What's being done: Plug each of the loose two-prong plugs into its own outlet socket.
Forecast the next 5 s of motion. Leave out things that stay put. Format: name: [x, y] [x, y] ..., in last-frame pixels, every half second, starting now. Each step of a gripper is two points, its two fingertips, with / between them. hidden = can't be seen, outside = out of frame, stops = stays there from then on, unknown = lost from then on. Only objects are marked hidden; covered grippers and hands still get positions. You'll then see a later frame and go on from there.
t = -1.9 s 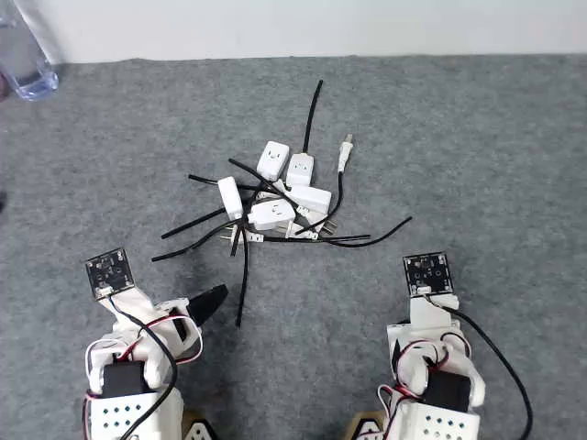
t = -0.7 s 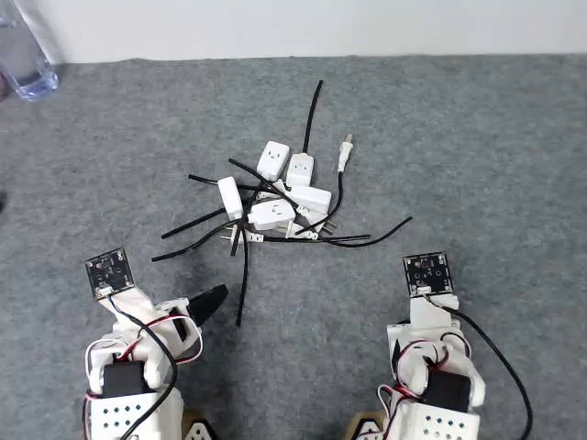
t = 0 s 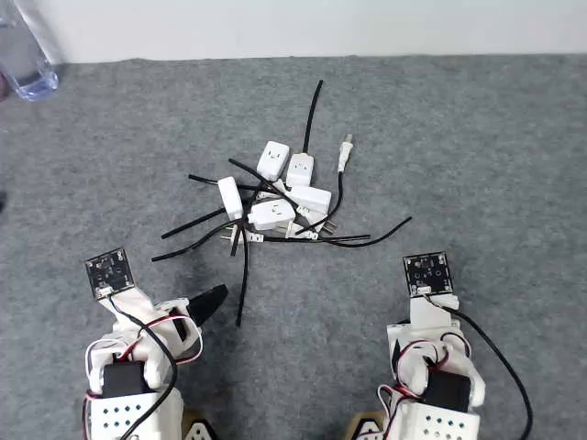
left gripper: [151, 310]/[226, 287] [151, 310]/[226, 287] [151, 310]/[226, 287] [144, 277]/[219, 259] [137, 243]/[213, 230] [103, 238]/[178, 217] [52, 252]/[123, 214] [52, 273]/[120, 234] [130, 288]/[205, 287] stops
right gripper: [417, 319]/[426, 318] [417, 319]/[426, 318] [417, 319]/[426, 318] [422, 294]/[432, 294] [427, 269]/[438, 269] [430, 258]/[441, 258] [431, 256]/[442, 256] [431, 255]/[442, 255] [431, 255]/[442, 255] [430, 260]/[441, 260] [424, 287]/[434, 286]

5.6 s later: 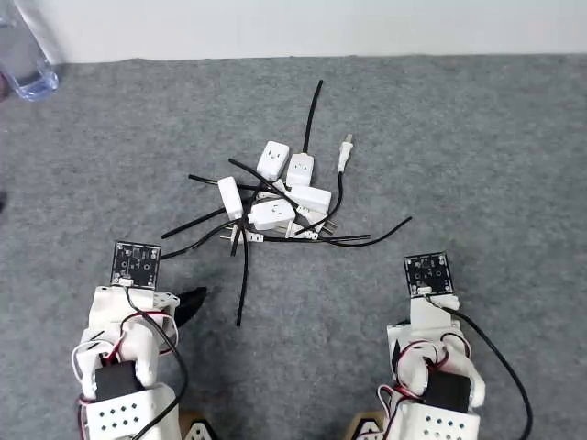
white outlet socket with black cord: [227, 205] [227, 205] [227, 205] [227, 205] [227, 205] [227, 205] [227, 205] [227, 207] [224, 209] [216, 211] [207, 212]
white outlet socket with black cord: [266, 220] [266, 220] [266, 220] [266, 220] [266, 220] [266, 220] [266, 220] [266, 220] [263, 221] [255, 222] [247, 224]
left gripper: [131, 290]/[206, 289] [131, 290]/[206, 289] [131, 290]/[206, 289] [131, 290]/[206, 288] [119, 286]/[194, 276] [128, 271]/[211, 266] [142, 211]/[227, 209] [172, 198]/[246, 191] [191, 192]/[252, 183] [194, 194]/[238, 188] [197, 197]/[224, 194]
right gripper: [417, 319]/[426, 318] [417, 319]/[426, 318] [416, 318]/[424, 317] [407, 313]/[416, 312] [404, 253]/[414, 251] [391, 253]/[401, 251] stops

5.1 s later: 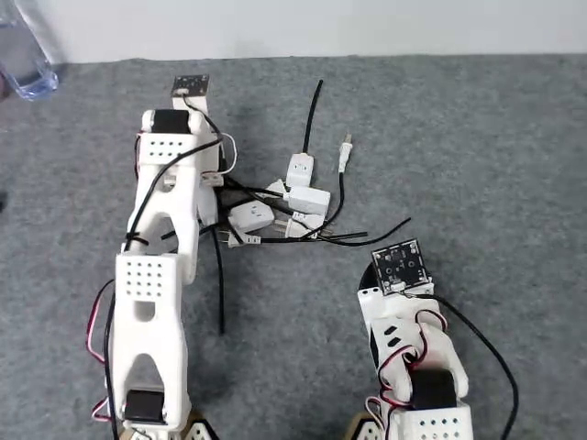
white outlet socket with black cord: [205, 213] hidden hidden hidden [52, 297] [47, 302] stops
white outlet socket with black cord: [245, 225] [242, 230] [238, 236] [238, 236] [238, 236] [238, 236] [238, 236] [236, 235] [227, 233] hidden hidden
left gripper: [198, 197]/[221, 195] [121, 219]/[142, 222] [44, 241]/[62, 249] [39, 247]/[68, 255] [60, 244]/[99, 254] [184, 206]/[230, 224] [231, 203]/[276, 223] [225, 220]/[263, 238] [218, 215]/[247, 230] [190, 191]/[218, 204] [83, 212]/[113, 222]

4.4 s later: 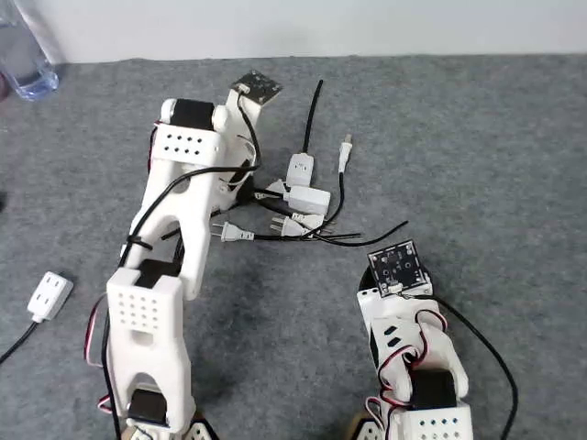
left gripper: [215, 187]/[243, 202] [91, 205]/[120, 215] [53, 237]/[84, 249] [15, 270]/[48, 282] [51, 238]/[87, 251] [136, 163]/[175, 178] [174, 150]/[211, 164] [201, 151]/[234, 164] [187, 148]/[217, 161] [173, 144]/[200, 158] [125, 142]/[152, 153]

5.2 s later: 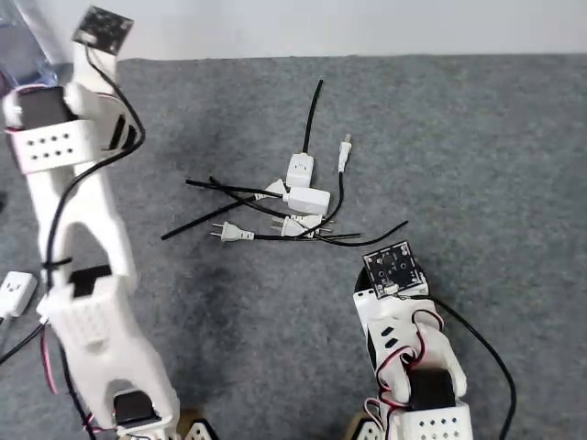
left gripper: [96, 141]/[125, 151] [57, 218]/[86, 228] [29, 292]/[57, 303] [9, 318]/[38, 328] [13, 298]/[48, 307] [82, 209]/[118, 220] [171, 193]/[206, 207] [260, 177]/[293, 194] [282, 173]/[317, 189] [285, 172]/[321, 186] [284, 172]/[320, 184]
right gripper: [381, 256]/[391, 253] [381, 256]/[391, 253] [381, 256]/[391, 253] [381, 256]/[391, 253] [381, 256]/[391, 253] [387, 254]/[397, 252] [403, 253]/[417, 252] [420, 251]/[437, 252] stops

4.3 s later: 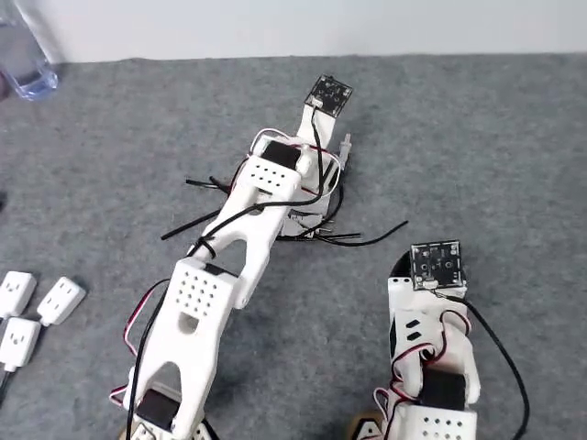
left gripper: [285, 172]/[321, 187] [284, 172]/[321, 185] [283, 171]/[320, 182] [281, 170]/[318, 181] [279, 172]/[317, 184] [280, 175]/[317, 185] [286, 177]/[322, 185] [271, 172]/[302, 178] [209, 143]/[241, 145] [147, 114]/[181, 112] [162, 123]/[239, 127]

